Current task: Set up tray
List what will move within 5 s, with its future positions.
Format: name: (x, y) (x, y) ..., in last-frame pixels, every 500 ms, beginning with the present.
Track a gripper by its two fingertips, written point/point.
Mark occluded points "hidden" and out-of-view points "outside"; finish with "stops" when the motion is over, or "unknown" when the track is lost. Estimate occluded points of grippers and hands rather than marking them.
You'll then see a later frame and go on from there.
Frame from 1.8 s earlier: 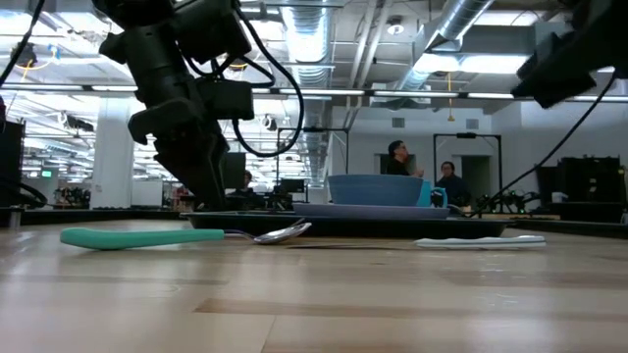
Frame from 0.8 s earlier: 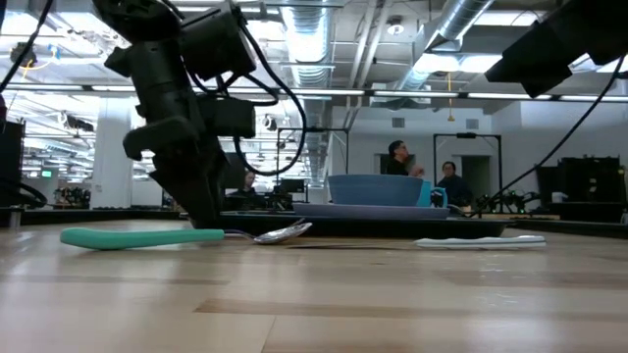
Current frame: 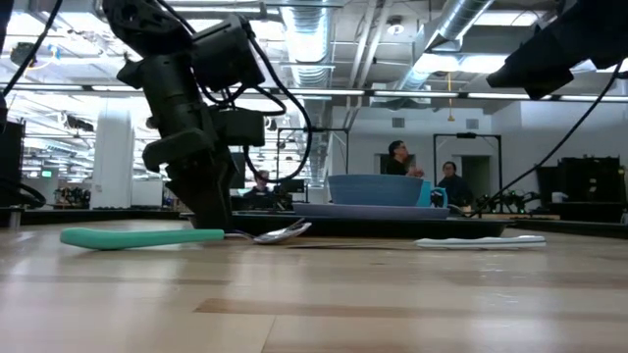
grey-handled fork: (224, 233) (224, 233) (226, 232) (229, 209) (230, 128) (220, 145) (232, 166) (244, 187) hidden hidden hidden
robot's left gripper: (227, 240)/(222, 242) (223, 247)/(219, 250) (228, 247)/(228, 247) (237, 218)/(237, 218) (265, 122)/(265, 122) (240, 144)/(240, 144) (245, 145)/(246, 145) (255, 191)/(255, 191) (253, 197)/(253, 197) (245, 209)/(245, 209) (241, 215)/(241, 215)
robot's right gripper: (509, 69)/(493, 83) (509, 69)/(493, 83) (512, 69)/(496, 83) (513, 69)/(496, 83) (511, 69)/(495, 84) (481, 81)/(471, 93) (451, 89)/(445, 97) (458, 98)/(450, 104) (461, 103)/(453, 109) stops

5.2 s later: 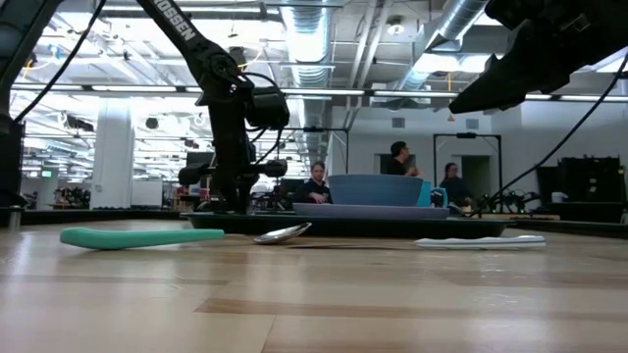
robot's left gripper: (241, 215)/(243, 215) (240, 215)/(244, 215) (259, 201)/(262, 200) (246, 171)/(247, 172) (218, 179)/(217, 181) (182, 185)/(182, 185) (232, 185)/(233, 184) (241, 186)/(247, 181) (228, 188)/(232, 183) (216, 233)/(219, 234) (224, 230)/(227, 231)
robot's right gripper: (462, 103)/(454, 110) (462, 103)/(454, 110) (462, 103)/(454, 110) (452, 97)/(446, 104) (439, 84)/(436, 96) (457, 72)/(450, 87) (463, 77)/(455, 89) (466, 85)/(458, 96) stops

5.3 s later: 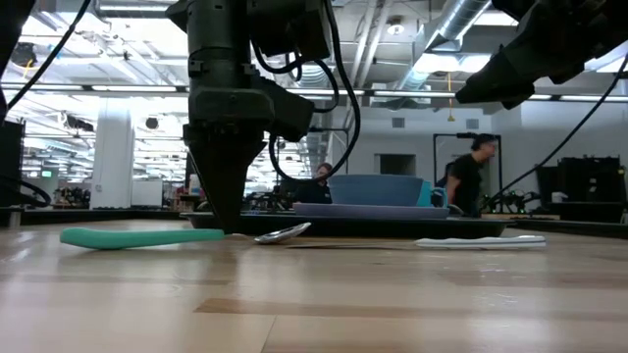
green-handled spoon: (182, 236) (182, 236) (182, 236) (177, 235) (184, 235) (191, 234) (193, 226) (198, 181) (223, 137) (242, 157) (242, 160)
robot's left gripper: (226, 229)/(228, 231) (227, 229)/(230, 231) (227, 231)/(229, 233) (217, 241)/(218, 243) (224, 241)/(224, 242) (229, 241)/(229, 241) (232, 241)/(232, 241) (239, 181)/(239, 181) (252, 145)/(253, 145) (258, 162)/(259, 162) (252, 165)/(253, 165)
robot's right gripper: (471, 88)/(461, 99) (474, 87)/(463, 98) (474, 87)/(463, 98) (474, 87)/(463, 98) (474, 87)/(463, 98) (474, 87)/(463, 98) (474, 87)/(463, 98) (474, 87)/(463, 98) (477, 85)/(465, 97) (452, 100)/(444, 105) (422, 123)/(420, 124)

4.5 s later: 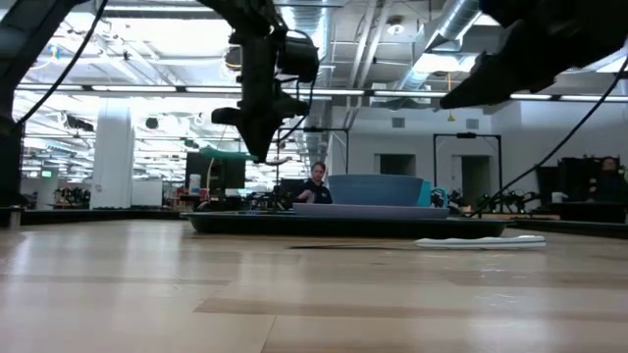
green-handled spoon: (242, 157) (242, 160) (262, 161) (254, 176) (256, 193) (256, 212) (263, 209) (252, 208) (253, 209) hidden hidden
robot's left gripper: (258, 162)/(259, 162) (252, 165)/(253, 165) (268, 164)/(269, 164) (259, 179)/(261, 179) (263, 193)/(264, 193) (262, 216)/(263, 216) (269, 212)/(270, 212) (256, 212)/(258, 212) (257, 212)/(258, 212) (252, 222)/(254, 222) (253, 222)/(260, 222)
robot's right gripper: (452, 100)/(444, 105) (422, 123)/(420, 124) (418, 128)/(417, 128) (419, 128)/(417, 128) (419, 128)/(417, 128) (419, 129)/(418, 128) (420, 130)/(418, 129) (425, 135)/(422, 135) stops

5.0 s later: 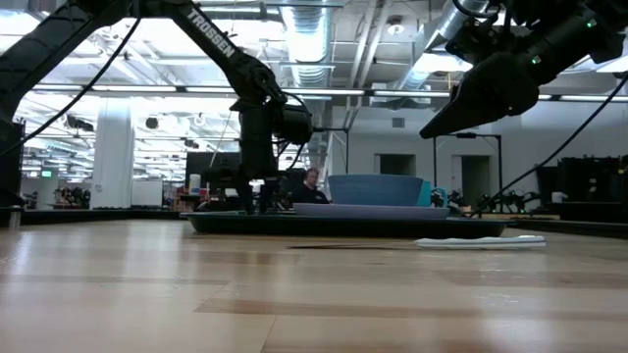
robot's left gripper: (253, 222)/(260, 222) (253, 222)/(266, 222) (250, 222)/(264, 221) (257, 192)/(270, 190) (295, 108)/(305, 100) (263, 51)/(265, 41) (251, 51)/(252, 41) (255, 68)/(257, 59) stops
robot's right gripper: (425, 136)/(423, 136) (425, 136)/(423, 136) (425, 136)/(423, 136) (425, 136)/(423, 136) (426, 137)/(423, 136) (453, 154)/(444, 155) (500, 169)/(487, 175) (560, 238)/(539, 237) (551, 245)/(529, 242) (543, 268)/(522, 262) (534, 261)/(523, 259)

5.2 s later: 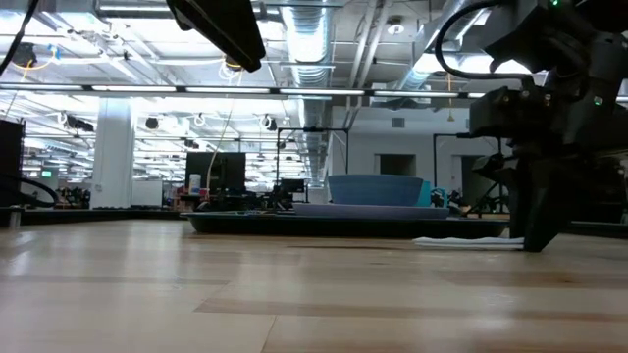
white-handled knife: (419, 242) (413, 235) (387, 174) (357, 64) (355, 8) hidden hidden hidden hidden hidden hidden
robot's left gripper: (256, 68)/(258, 59) (256, 67)/(259, 59) (260, 66)/(264, 58) (263, 64)/(267, 57) (303, 33)/(311, 27) outside outside outside outside outside outside
robot's right gripper: (533, 261)/(527, 260) (525, 255)/(518, 253) (473, 207)/(470, 206) (414, 106)/(413, 108) outside/(387, 3) outside outside stops

